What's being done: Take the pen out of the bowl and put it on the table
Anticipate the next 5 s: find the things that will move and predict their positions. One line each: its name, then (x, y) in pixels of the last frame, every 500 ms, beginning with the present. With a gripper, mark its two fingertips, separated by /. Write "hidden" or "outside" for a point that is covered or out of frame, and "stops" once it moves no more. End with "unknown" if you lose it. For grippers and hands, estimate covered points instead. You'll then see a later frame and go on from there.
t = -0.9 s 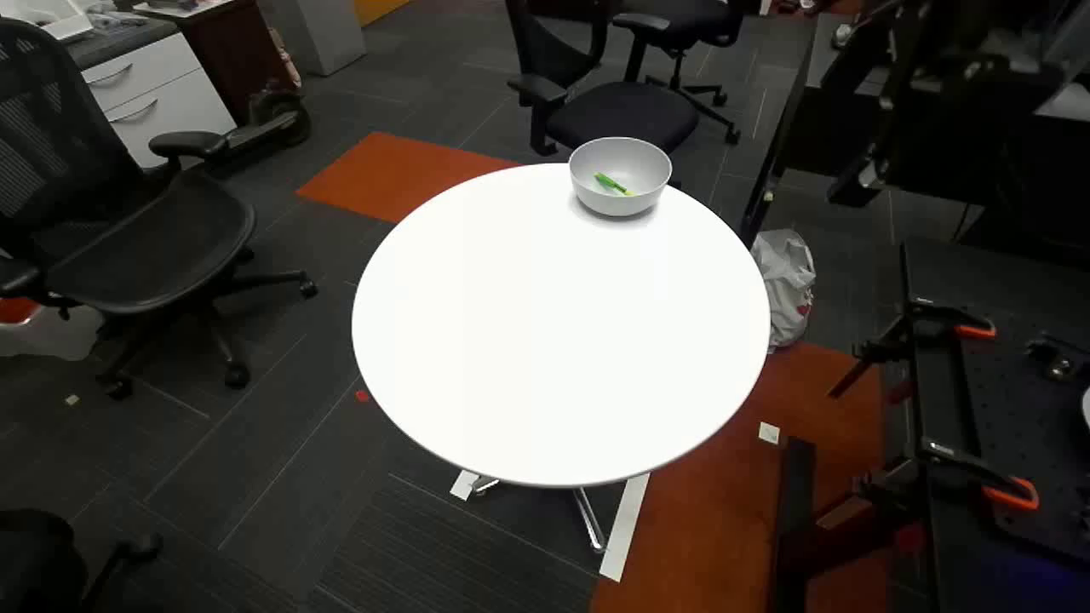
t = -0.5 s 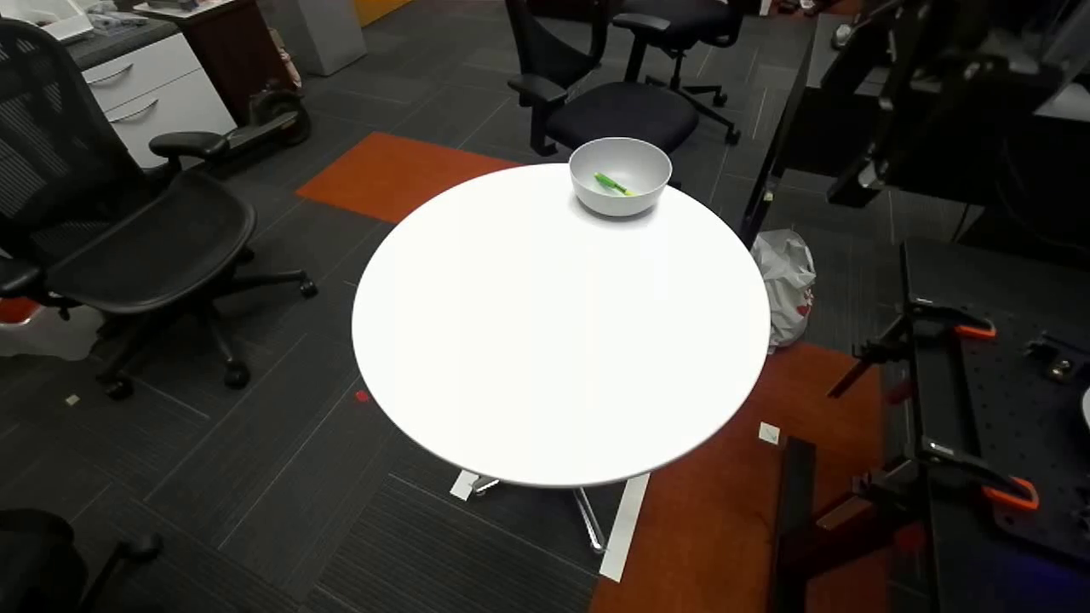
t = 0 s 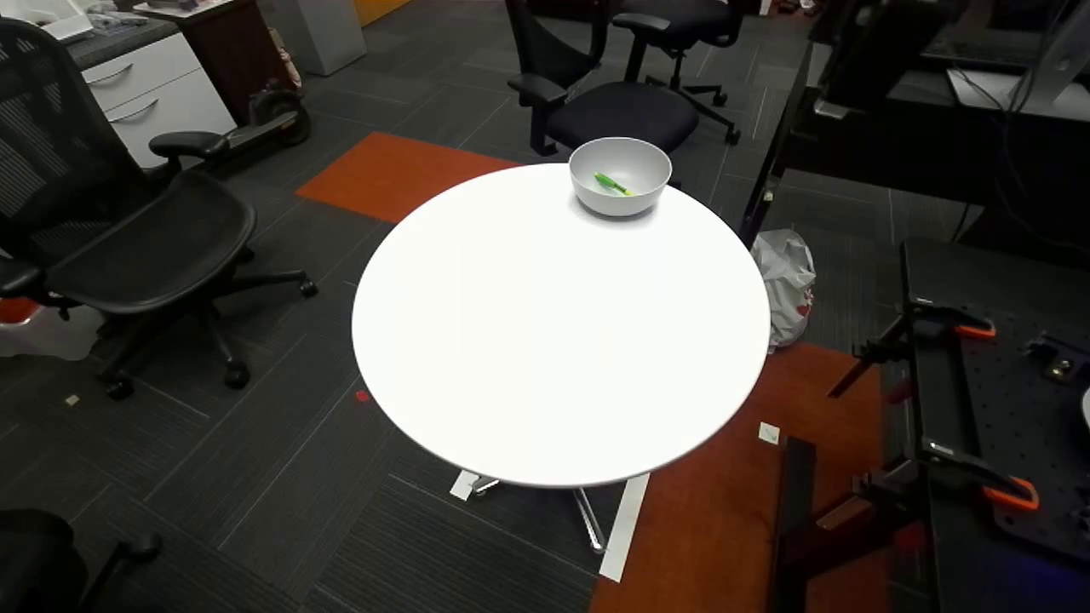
gripper: (817, 44)/(807, 131) (766, 10)/(727, 63) (707, 36)/(658, 67) (677, 79)/(626, 100) (669, 103)/(619, 123) (667, 107)/(618, 126) (651, 133)/(606, 152) (643, 138)/(599, 155) (640, 153)/(597, 170) (639, 165)/(597, 183) (627, 178)/(604, 188)

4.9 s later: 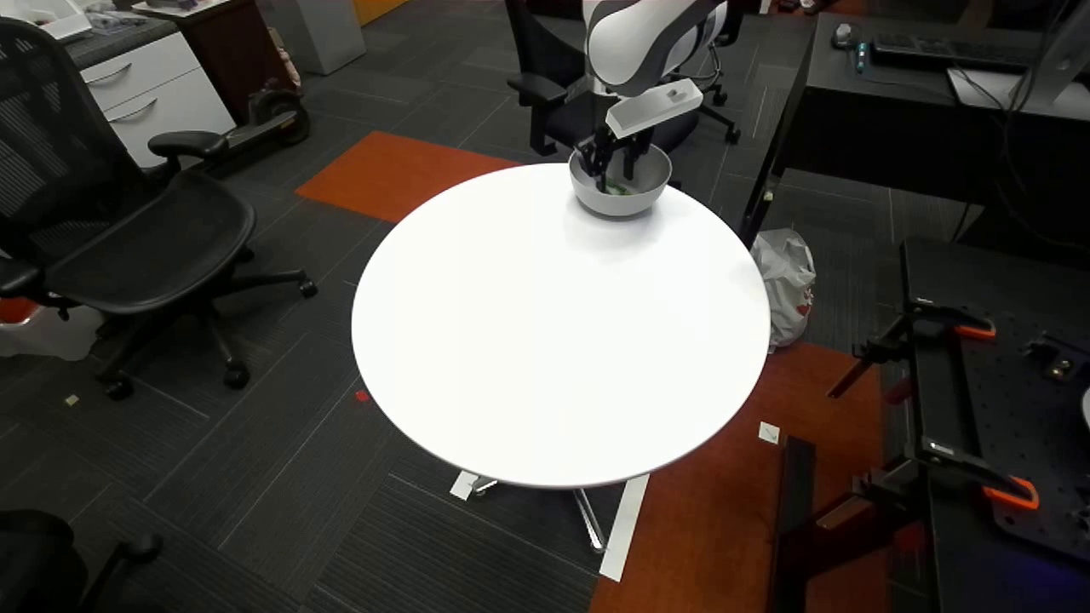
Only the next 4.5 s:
green pen: (617, 187) (616, 172) (615, 157) (628, 134) (650, 136) (691, 175) (710, 218) (707, 249) (702, 263) (698, 278)
gripper: (629, 176)/(602, 188) (616, 183)/(611, 185) (609, 151)/(604, 153) (619, 105)/(613, 107) (635, 131)/(629, 134) (680, 162)/(675, 166) (699, 209)/(694, 213) (692, 247)/(687, 251) (685, 268)/(681, 272) (687, 256)/(663, 274)

